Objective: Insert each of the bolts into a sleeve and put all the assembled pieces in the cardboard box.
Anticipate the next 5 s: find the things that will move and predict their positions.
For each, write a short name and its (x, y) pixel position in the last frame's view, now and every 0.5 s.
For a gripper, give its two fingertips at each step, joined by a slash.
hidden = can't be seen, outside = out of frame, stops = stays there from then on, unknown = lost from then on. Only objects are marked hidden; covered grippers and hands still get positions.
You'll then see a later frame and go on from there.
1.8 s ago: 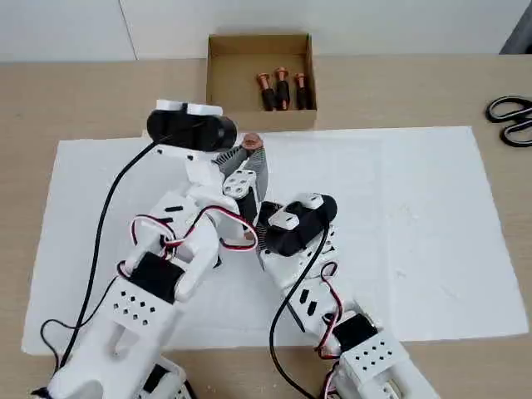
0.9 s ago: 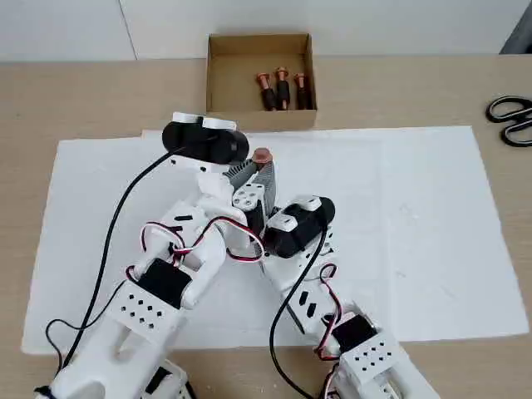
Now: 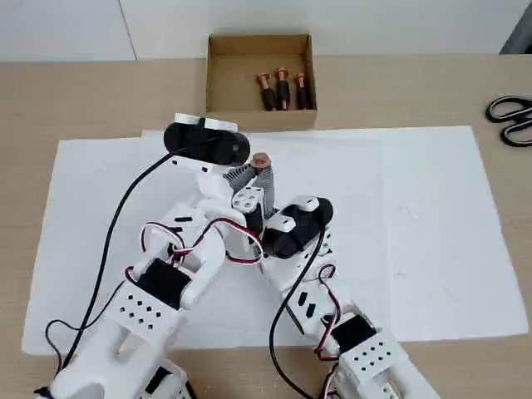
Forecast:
copper bolt: (261, 174) (258, 185) (261, 188) (262, 191) (262, 194) (260, 194) (260, 194) (260, 193) (260, 195) (261, 196) (262, 202)
left gripper: (254, 168)/(268, 168) (251, 181)/(265, 181) (253, 184)/(268, 184) (254, 187)/(269, 187) (254, 190)/(268, 190) (252, 190)/(267, 190) (251, 190)/(266, 192) (253, 189)/(267, 191) (251, 191)/(266, 194) (253, 192)/(268, 195) (254, 199)/(269, 202)

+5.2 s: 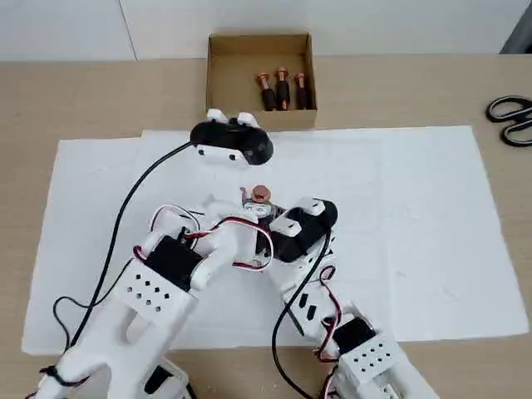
copper bolt: (262, 205) (262, 207) (265, 208) (265, 216) (298, 194) (325, 148) (330, 116) hidden hidden hidden hidden
black sleeve: hidden hidden hidden (266, 221) (283, 213) hidden hidden hidden hidden hidden hidden
left gripper: (254, 204)/(269, 206) (254, 205)/(269, 208) (249, 204)/(278, 209) (224, 199)/(263, 204) (148, 195)/(187, 195) (139, 203)/(179, 202) (140, 207)/(181, 206) (140, 209)/(181, 209) stops
right gripper: (258, 220)/(274, 209) (258, 220)/(274, 209) (258, 220)/(275, 209) (257, 222)/(274, 209) (288, 197)/(307, 189) (314, 152)/(335, 145) (308, 114)/(329, 108) (281, 102)/(301, 96) (255, 90)/(272, 84) (245, 93)/(261, 88) (245, 99)/(265, 92)

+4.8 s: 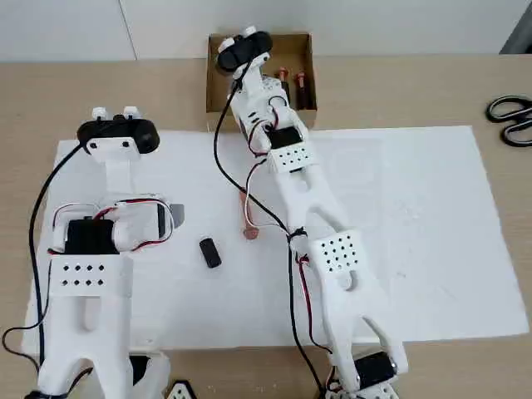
black sleeve: (210, 253) (210, 253) (210, 253) (210, 253) (210, 253) (210, 253) (210, 253) (210, 253) (210, 253) (189, 263) (172, 271)
left gripper: (141, 212)/(181, 212) (141, 212)/(181, 212) (141, 212)/(181, 212) (141, 212)/(181, 212) (141, 212)/(181, 212) (113, 225)/(150, 219) (77, 242)/(112, 227) (42, 259)/(73, 236) (36, 264)/(66, 240) (39, 268)/(69, 244) (41, 269)/(71, 246)
right gripper: (246, 100)/(263, 95) (244, 97)/(269, 88) (244, 85)/(271, 76) (255, 75)/(288, 63) (296, 51)/(334, 40) (286, 92)/(322, 80) (261, 149)/(293, 136) (237, 207)/(264, 192) (212, 237)/(238, 218) (196, 252)/(222, 231) (188, 246)/(213, 226)

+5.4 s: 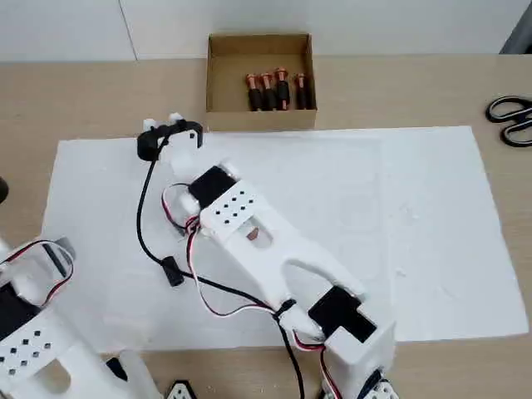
left gripper: (41, 269)/(71, 246) (41, 269)/(71, 246) (41, 269)/(71, 246) (41, 269)/(71, 246) (41, 269)/(71, 246) (61, 259)/(95, 240) (113, 219)/(151, 215) (162, 203)/(201, 208) (201, 200)/(238, 207) (232, 221)/(266, 226) (234, 223)/(262, 228)
right gripper: (183, 234)/(209, 214) (162, 278)/(187, 258) (163, 278)/(185, 262) (164, 277)/(182, 266) (168, 272)/(186, 262) (196, 212)/(214, 203) (289, 186)/(309, 181) (347, 176)/(367, 174) (360, 175)/(381, 175) stops

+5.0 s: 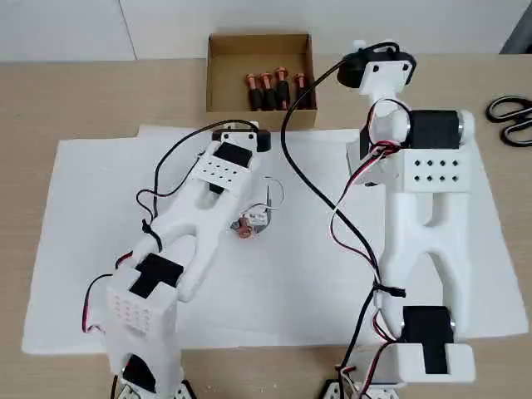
copper bolt: (244, 213) (246, 216) (225, 185) (211, 188) (223, 190) (225, 197) (221, 210) (224, 232) (227, 242) stops
left gripper: (234, 223)/(262, 228) (240, 223)/(254, 227) (218, 194)/(232, 197) (200, 195)/(213, 204) (205, 186)/(207, 199) (206, 190)/(206, 204) (206, 195)/(204, 212) (207, 179)/(207, 199) (207, 182)/(214, 201) (207, 201)/(223, 217) (206, 219)/(233, 233)
right gripper: (360, 175)/(381, 175) (359, 178)/(380, 178) (359, 178)/(380, 178) (359, 178)/(380, 178) (359, 178)/(380, 178) (359, 178)/(380, 178) (359, 178)/(380, 178) (359, 178)/(380, 178) (356, 178)/(377, 178) (352, 179)/(373, 178) (347, 180)/(368, 179)

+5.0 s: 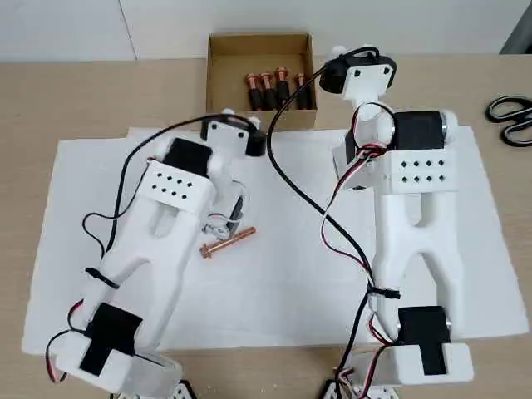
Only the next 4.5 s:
copper bolt: (227, 242) (227, 242) (227, 242) (229, 245) (227, 220) (223, 205) (221, 200) (222, 204) stops
left gripper: (206, 219)/(233, 233) (209, 225)/(230, 244) (211, 232)/(228, 255) (220, 240)/(229, 254) (219, 217)/(226, 230) (208, 200)/(211, 213) (202, 193)/(202, 207) (204, 187)/(204, 203) (203, 167)/(205, 186) (201, 147)/(205, 169)

